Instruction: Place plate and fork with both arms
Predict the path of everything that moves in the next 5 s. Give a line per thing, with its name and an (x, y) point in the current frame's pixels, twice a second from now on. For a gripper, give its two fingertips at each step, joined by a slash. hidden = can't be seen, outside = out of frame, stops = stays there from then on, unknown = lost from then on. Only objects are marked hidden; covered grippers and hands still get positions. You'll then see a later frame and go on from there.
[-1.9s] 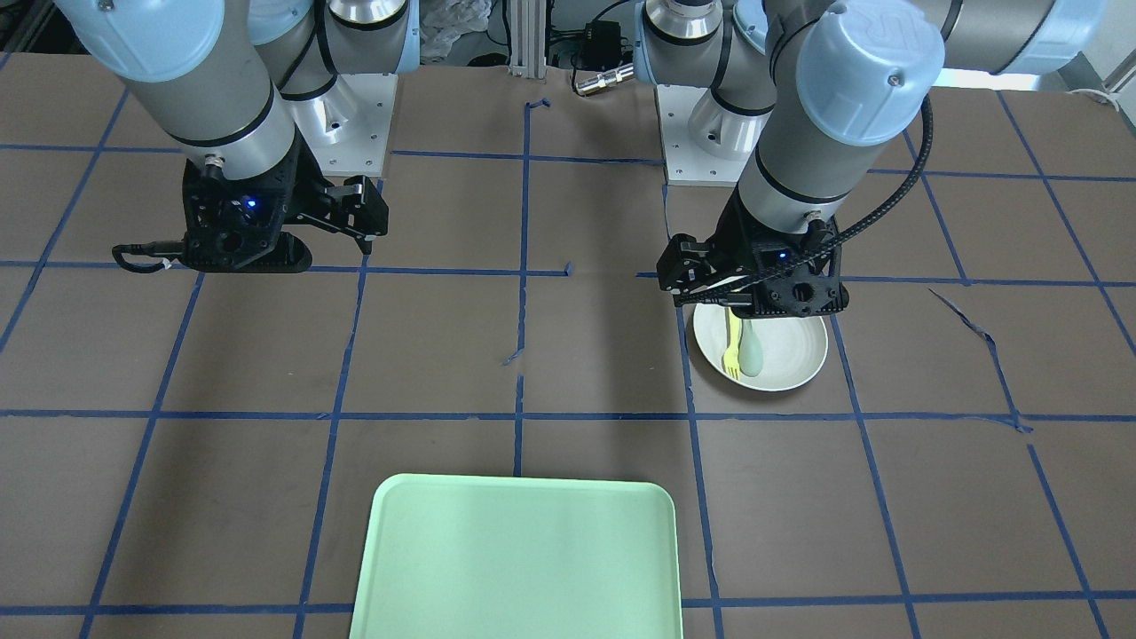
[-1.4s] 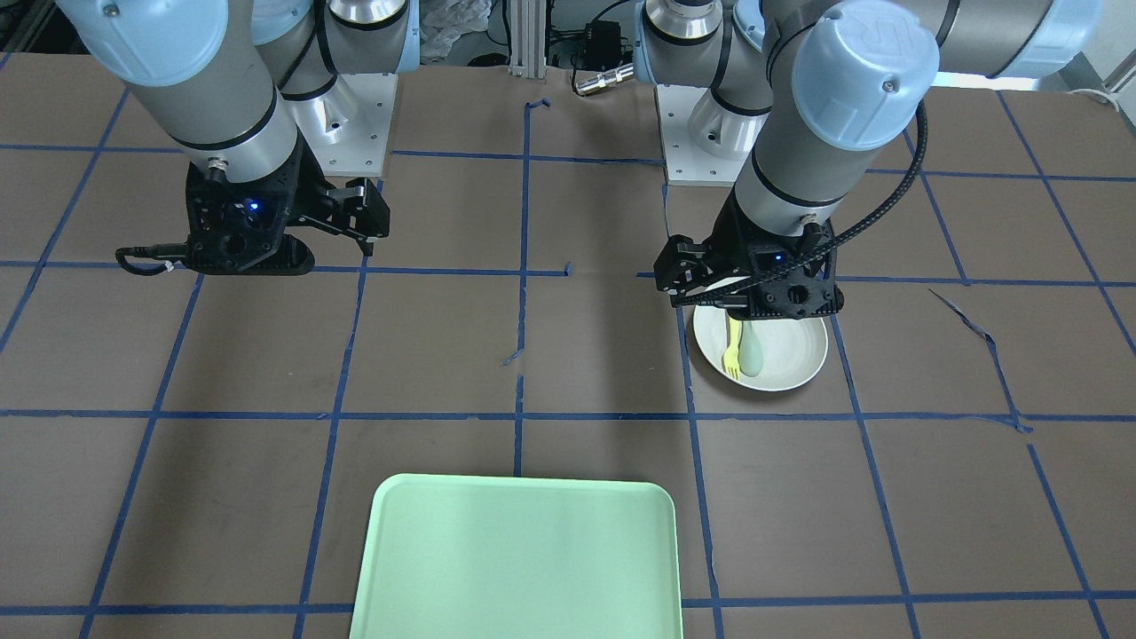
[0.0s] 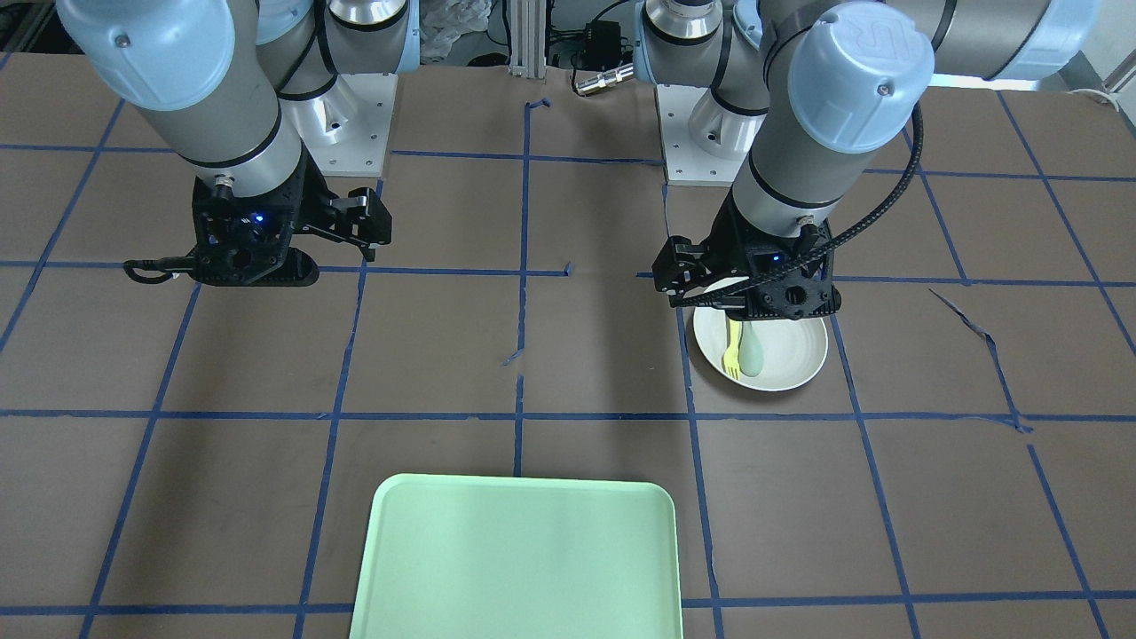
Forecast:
white round plate: (760, 332) (760, 332) (760, 332) (760, 332) (760, 332) (760, 332) (760, 332) (760, 332) (760, 333) (768, 345) (776, 358)
yellow plastic fork: (733, 332) (733, 332) (733, 332) (733, 332) (733, 332) (733, 332) (733, 332) (733, 332) (734, 333) (739, 346) (745, 359)
pale green spoon: (751, 335) (751, 335) (751, 335) (751, 335) (751, 335) (751, 335) (751, 335) (751, 335) (751, 337) (758, 349) (764, 361)
robot's left gripper: (753, 297)/(675, 302) (753, 301)/(675, 307) (779, 309)/(702, 314) (820, 323)/(746, 330) (829, 334)/(758, 338) (874, 333)/(807, 332) (895, 338)/(837, 333) (852, 326)/(803, 321) (828, 327)/(792, 322) (819, 337)/(812, 336) (840, 357)/(837, 356)

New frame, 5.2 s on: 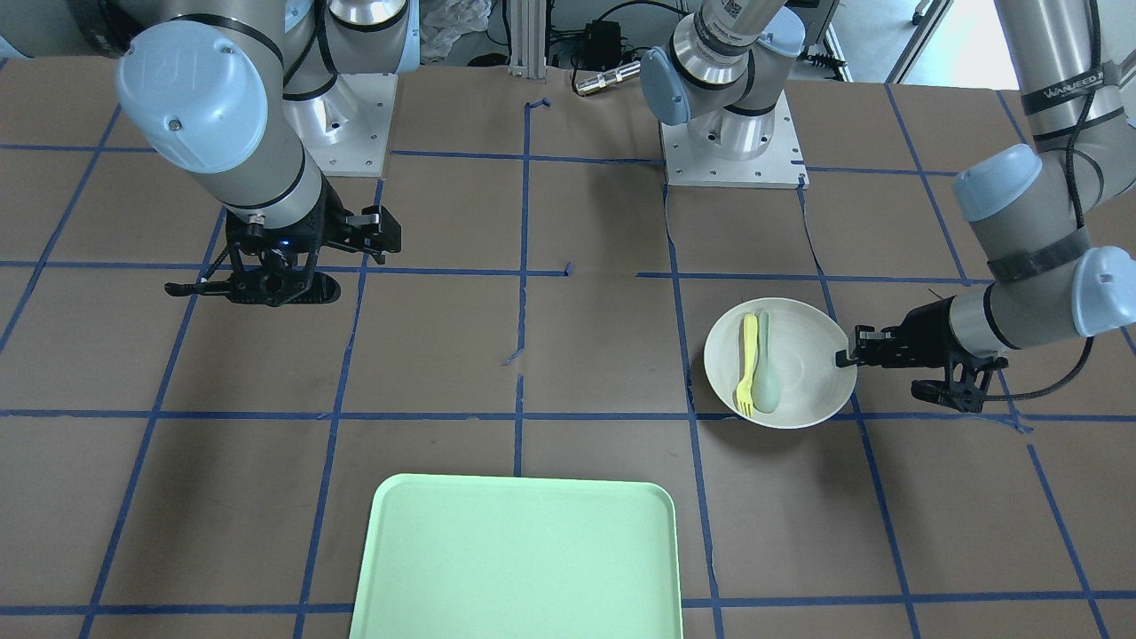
white round plate: (779, 362) (796, 378) (693, 479) (607, 549) (572, 567) (553, 568) (534, 570) stops
yellow plastic fork: (747, 364) (760, 380) (658, 484) (573, 556) (539, 575) (522, 577) (504, 579) stops
pale green spoon: (767, 366) (780, 382) (680, 478) (596, 552) (562, 571) (545, 572) (527, 573) stops
robot's left gripper: (841, 360)/(838, 360) (852, 386)/(849, 386) (759, 462)/(756, 462) (678, 534)/(675, 534) (628, 560)/(625, 560) (610, 555)/(594, 555) (686, 542)/(628, 549) (852, 486)/(785, 483) (882, 456)/(814, 449) (874, 450)/(806, 443) (859, 441)/(793, 433)
robot's right gripper: (381, 258)/(301, 259) (381, 257)/(300, 258) (380, 255)/(300, 256) (386, 253)/(305, 254) (392, 250)/(312, 253) (392, 254)/(312, 257) (395, 328)/(312, 331) (415, 465)/(331, 466) (472, 548)/(419, 546) (512, 562)/(460, 563) (519, 558)/(477, 561)

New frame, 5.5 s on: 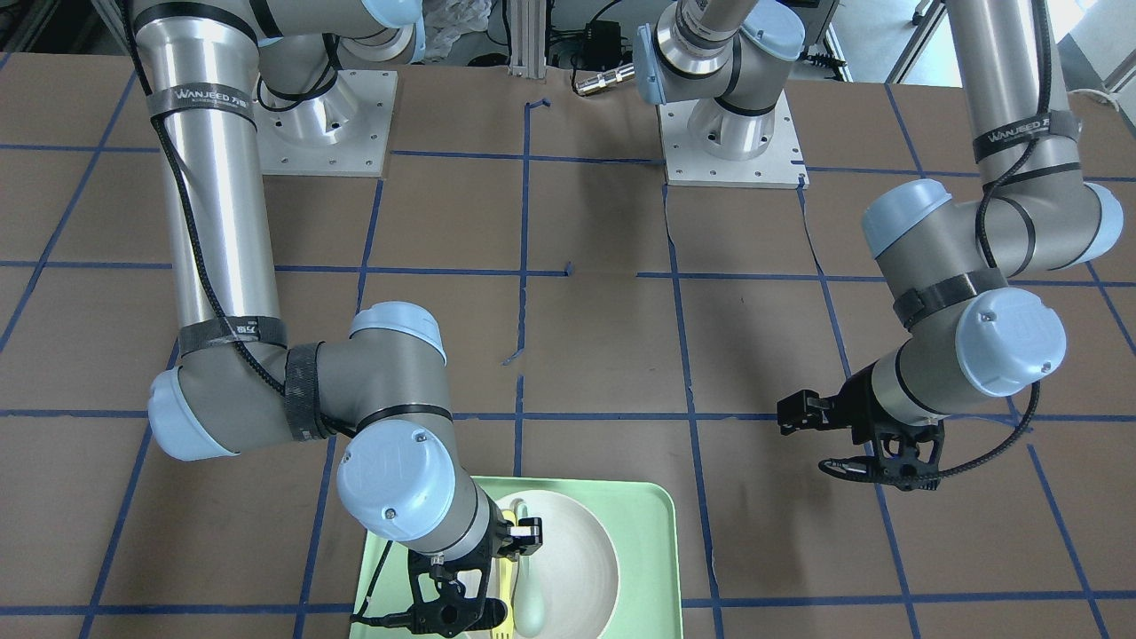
yellow plastic fork: (504, 579) (504, 579) (504, 579) (504, 579) (503, 579) (503, 579) (501, 579) (498, 580) (499, 582) (503, 583) (461, 599)
robot's left gripper: (846, 434)/(781, 427) (828, 438)/(762, 431) (829, 443)/(763, 436) stops
robot's right gripper: (515, 550)/(484, 553) (519, 543)/(485, 546) (510, 534)/(490, 536) (510, 524)/(491, 527) (516, 526)/(490, 529) (517, 527)/(490, 531) (520, 529)/(489, 533) (524, 530)/(491, 535) (515, 534)/(501, 536) (511, 534)/(504, 535) (507, 547)/(499, 548)

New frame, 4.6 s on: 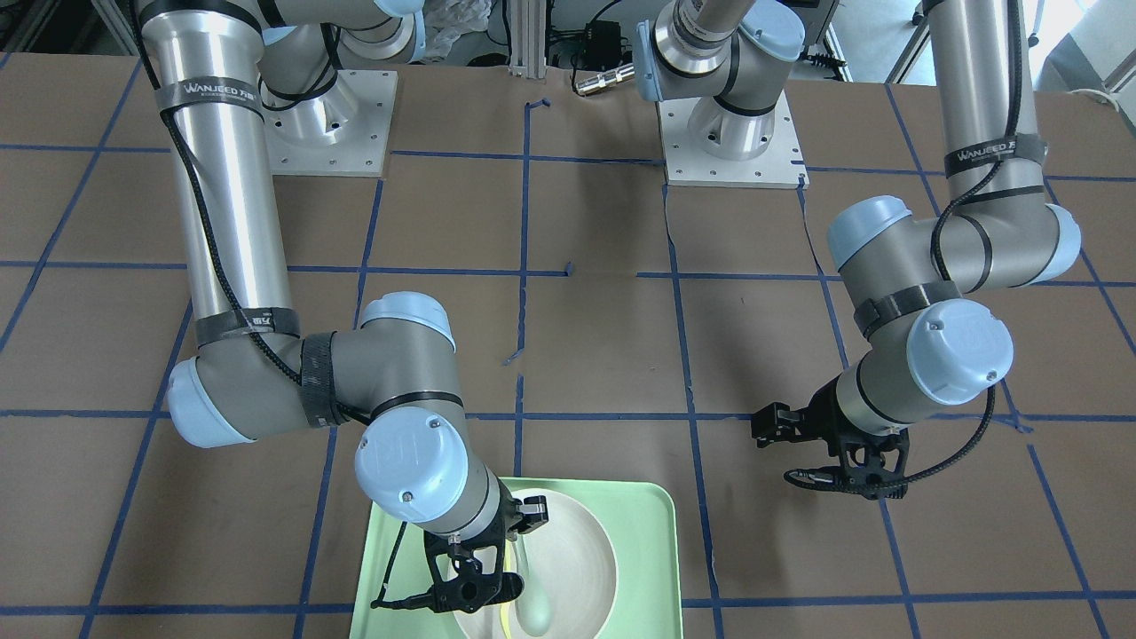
yellow plastic fork: (504, 584) (444, 605) (408, 617) (412, 614) (416, 614) (418, 622) (404, 615) stops
robot's left gripper: (826, 447)/(762, 441) (827, 447)/(762, 441) (827, 447)/(763, 441) (828, 447)/(763, 441) (828, 453)/(764, 447) (826, 457)/(762, 451) (841, 455)/(775, 450) (870, 421)/(798, 418) (865, 351)/(792, 359) (831, 296)/(757, 310) (786, 302)/(710, 311)
robot's right gripper: (512, 534)/(504, 535) (491, 557)/(482, 558) (419, 553)/(411, 553) (439, 533)/(432, 534) (429, 554)/(422, 556) (427, 570)/(420, 572) (441, 548)/(386, 558) (399, 483)/(324, 495) (365, 370)/(281, 381) (354, 303)/(264, 312) (341, 284)/(252, 289)

